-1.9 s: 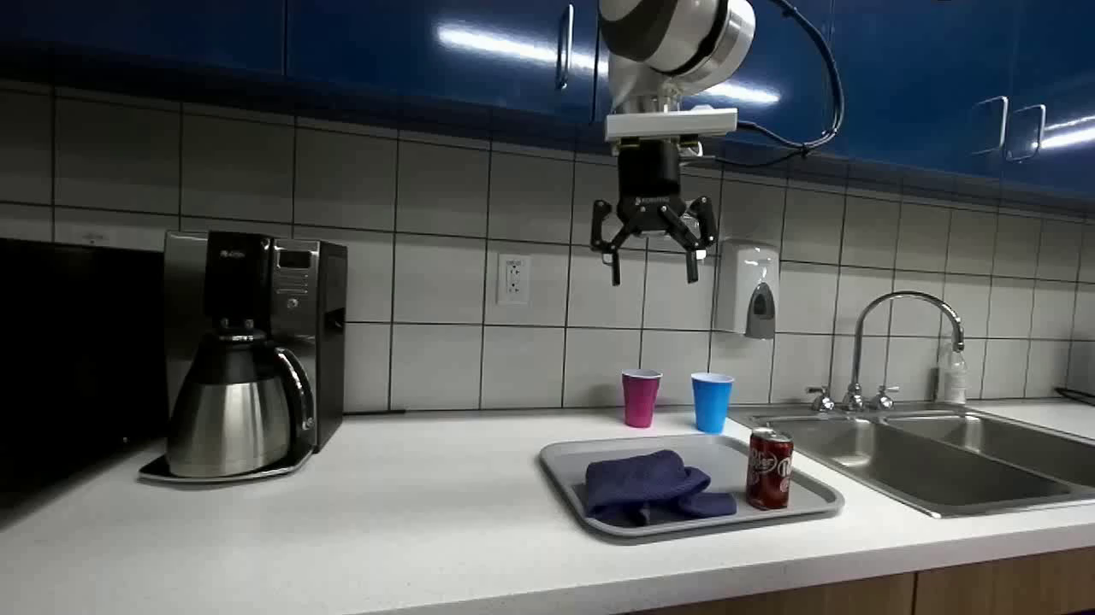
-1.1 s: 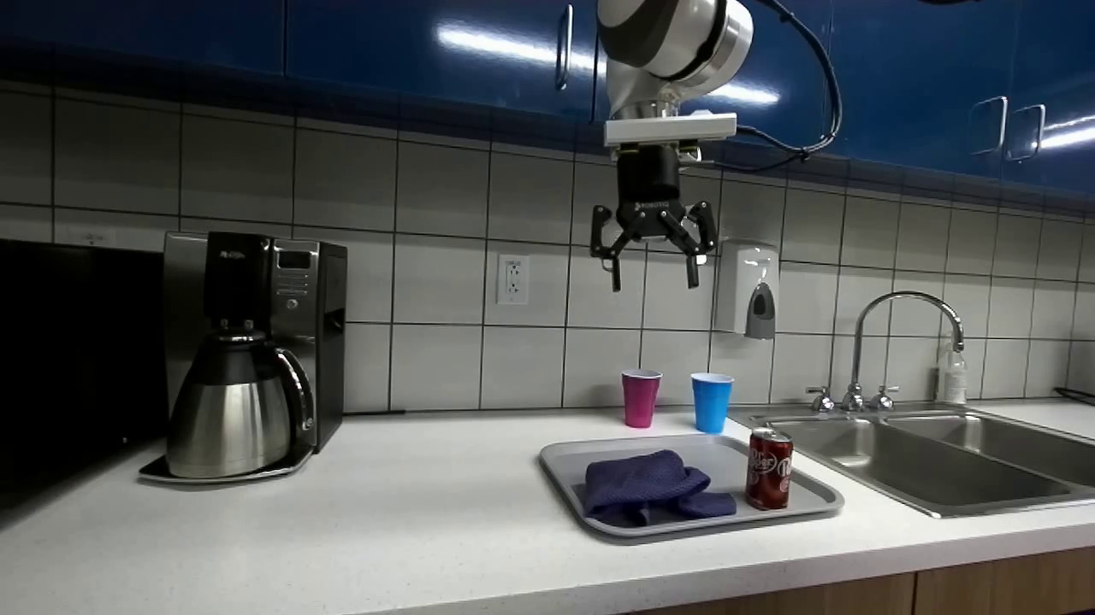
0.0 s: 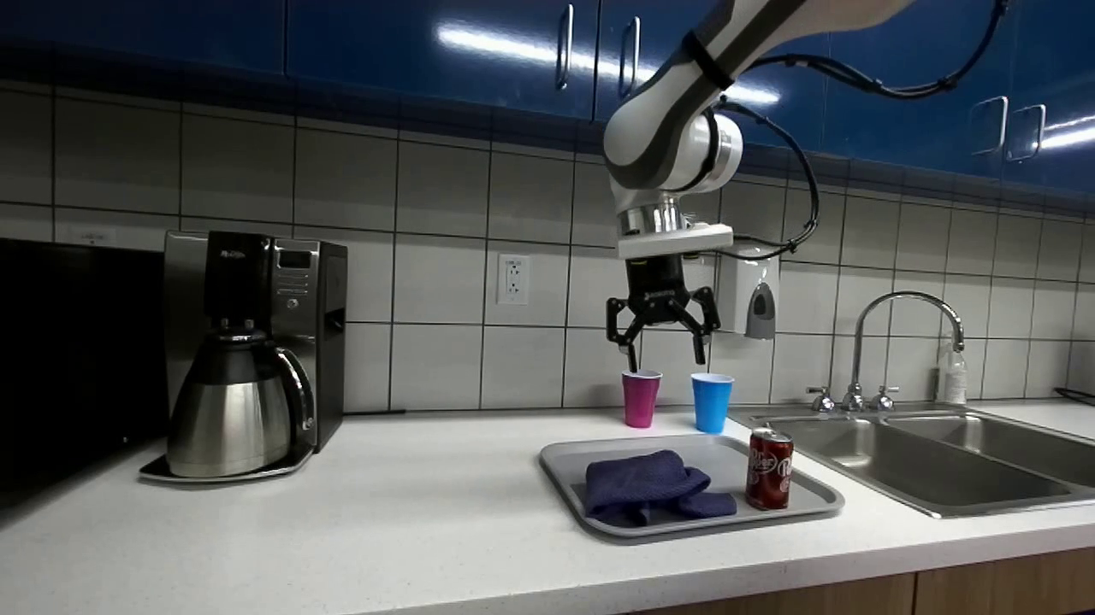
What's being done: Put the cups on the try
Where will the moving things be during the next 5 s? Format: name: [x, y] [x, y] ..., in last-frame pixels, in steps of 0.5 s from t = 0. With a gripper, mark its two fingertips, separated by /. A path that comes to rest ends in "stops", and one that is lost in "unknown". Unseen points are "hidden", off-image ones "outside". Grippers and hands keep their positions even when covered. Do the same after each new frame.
gripper: [698, 364]/[637, 373] [699, 379]/[645, 386] [687, 380]/[637, 383] [676, 368]/[630, 367] [671, 362]/[628, 358] [667, 369]/[626, 365] [665, 369]/[626, 365] [675, 369]/[636, 365] [680, 377]/[640, 373] [681, 396]/[642, 392] [674, 401]/[648, 399]

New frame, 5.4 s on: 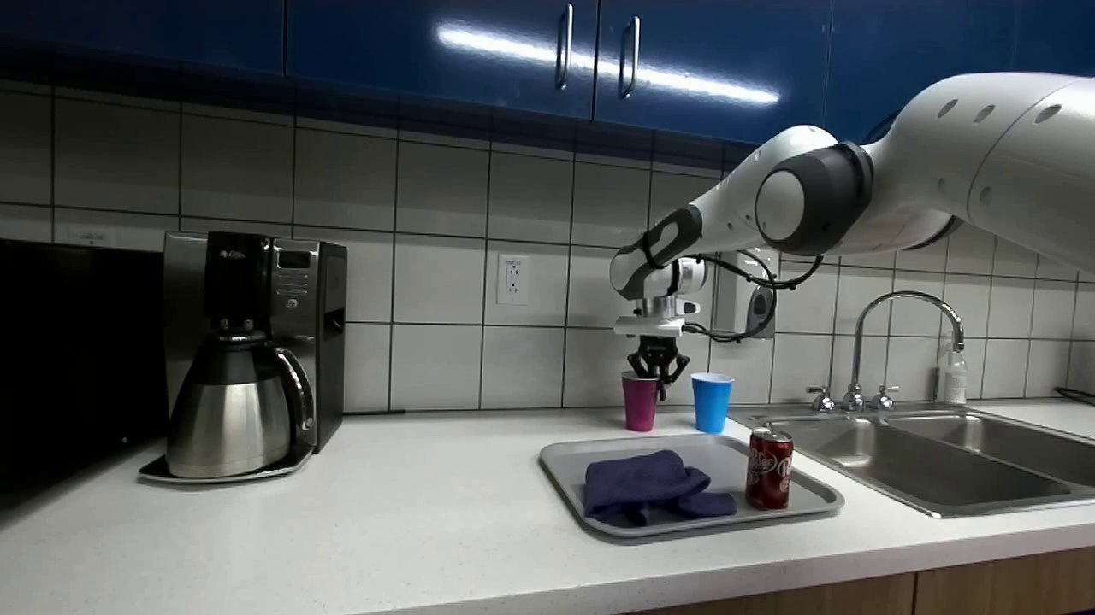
pink plastic cup: [640, 400] [640, 401] [635, 378] [639, 380] [643, 388] [641, 403] [639, 418] [638, 426] stops
gripper: [664, 400]/[657, 399] [660, 396]/[658, 395] [655, 374]/[653, 373] [657, 364]/[655, 364] [665, 383]/[662, 383] [667, 397]/[665, 397] [666, 413]/[663, 413] [658, 421]/[655, 421] [657, 423]/[654, 423] [673, 422]/[642, 422] [681, 406]/[631, 406]

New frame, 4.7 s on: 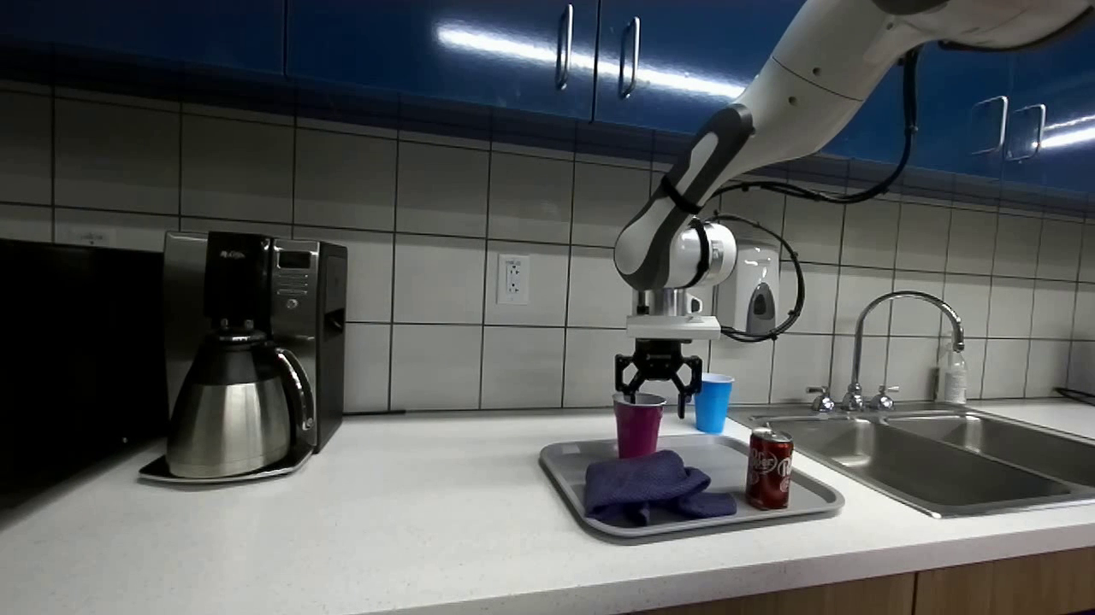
gripper: [679, 416]/[635, 416] [682, 396]/[632, 395] [691, 375]/[641, 373] [716, 362]/[668, 360] [737, 363]/[692, 361] [747, 366]/[703, 364] [752, 370]/[710, 368] [752, 376]/[711, 374] [753, 384]/[713, 382] [758, 393]/[718, 391] [751, 399]/[725, 398]

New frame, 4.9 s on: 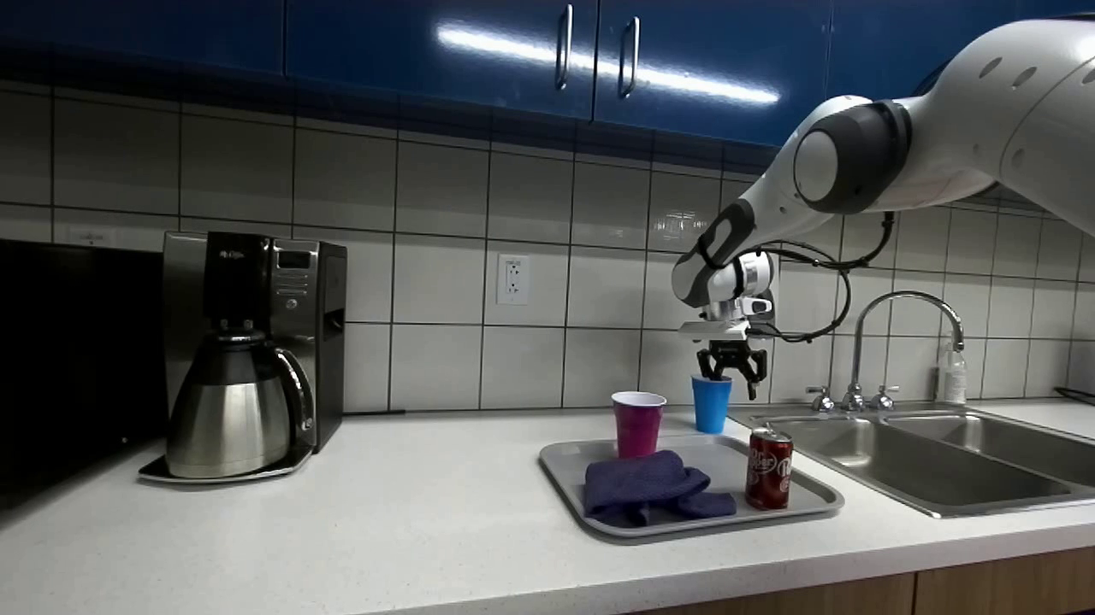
blue plastic cup: [712, 401] [716, 404] [714, 404] [710, 399] [707, 389] [711, 397] [703, 407] [698, 409] [696, 412] [697, 416] [700, 420]
gripper: [754, 398]/[722, 396] [742, 400]/[734, 400] [737, 397]/[735, 397] [727, 389]/[724, 389] [730, 379]/[727, 379] [738, 385]/[735, 385] [725, 397]/[722, 397] [718, 400]/[715, 400] [719, 401]/[716, 401] [721, 406]/[718, 406] [723, 411]/[720, 410]

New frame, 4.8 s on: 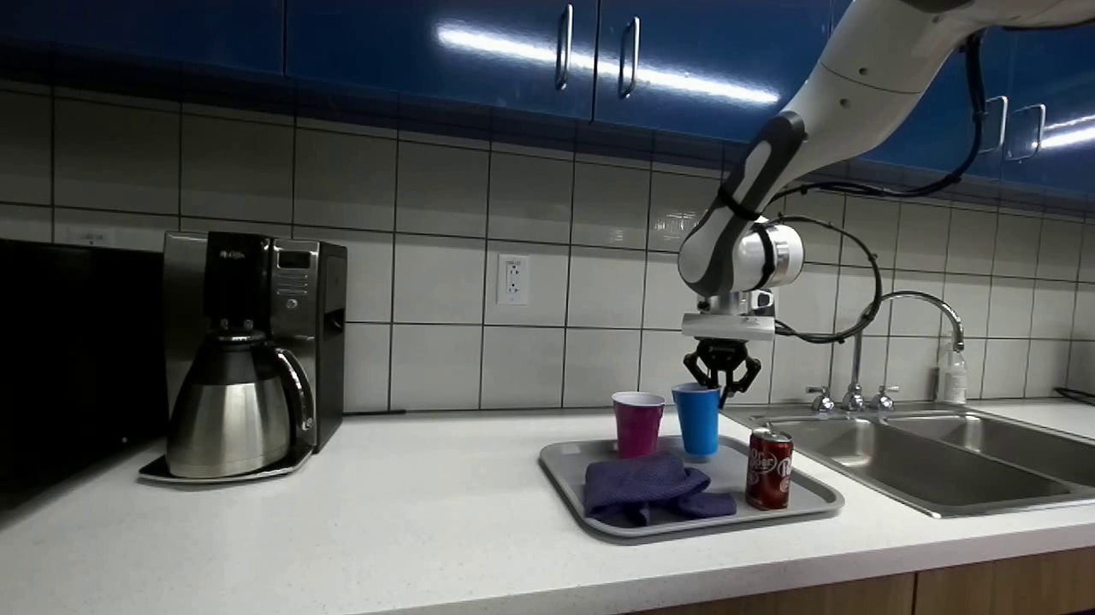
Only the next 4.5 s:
gripper: [722, 408]/[719, 408] [724, 413]/[721, 413] [734, 415]/[713, 413] [748, 410]/[700, 406] [751, 393]/[700, 389] [763, 373]/[710, 370] [768, 370]/[711, 368] [776, 363]/[714, 364] stops

